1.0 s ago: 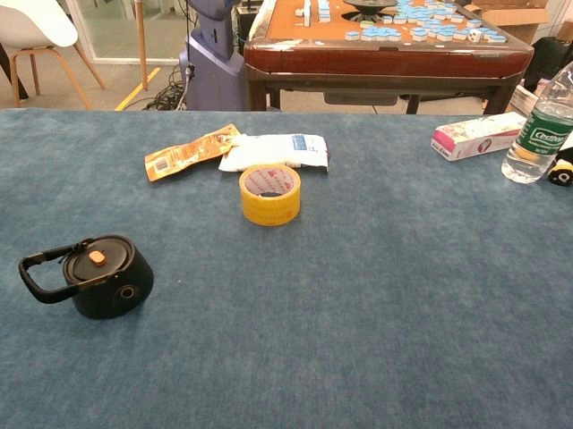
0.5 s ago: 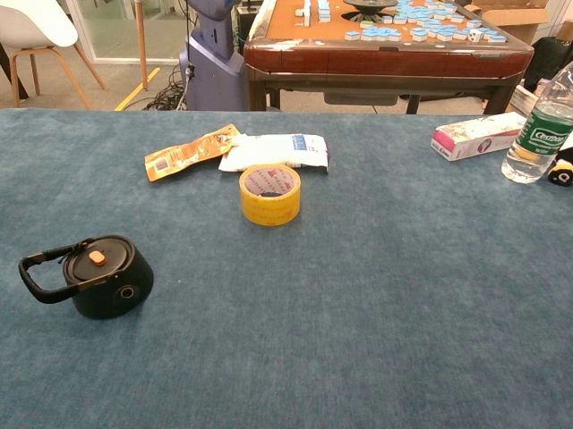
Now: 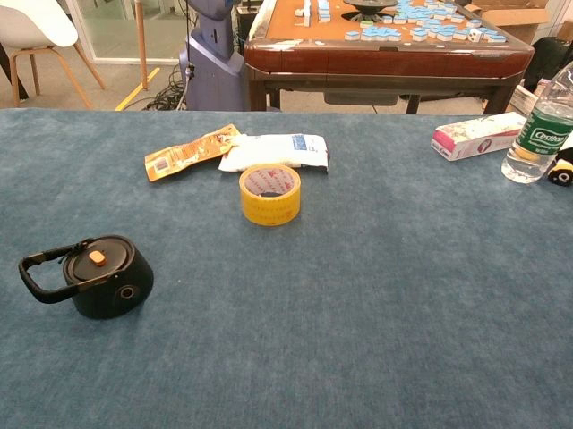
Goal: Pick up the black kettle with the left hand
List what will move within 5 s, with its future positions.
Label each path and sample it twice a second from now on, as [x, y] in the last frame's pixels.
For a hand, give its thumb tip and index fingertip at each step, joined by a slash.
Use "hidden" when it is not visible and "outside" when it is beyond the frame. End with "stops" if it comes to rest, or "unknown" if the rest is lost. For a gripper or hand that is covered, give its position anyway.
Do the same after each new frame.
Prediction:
left robot hand: outside outside [11, 284]/[61, 233] [30, 299]/[79, 250] [33, 313]/[75, 270] [34, 320]/[70, 281] [29, 329]/[66, 288] [24, 332]/[61, 291] [29, 342]/[61, 303] [32, 357]/[58, 322] [47, 353]/[43, 326]

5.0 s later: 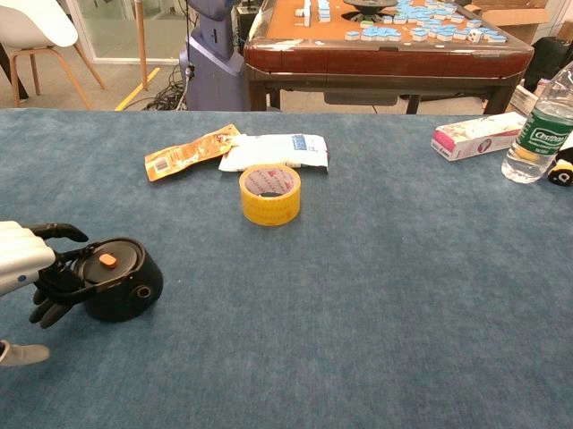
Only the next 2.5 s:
black kettle: [111, 280] [112, 288] [96, 294] [70, 255] [64, 230] [59, 223]
left robot hand: [47, 353]/[43, 326] [90, 334]/[37, 302] [119, 287]/[36, 260] [100, 213]/[6, 201] [90, 190]/[0, 175] [85, 189]/[0, 169]

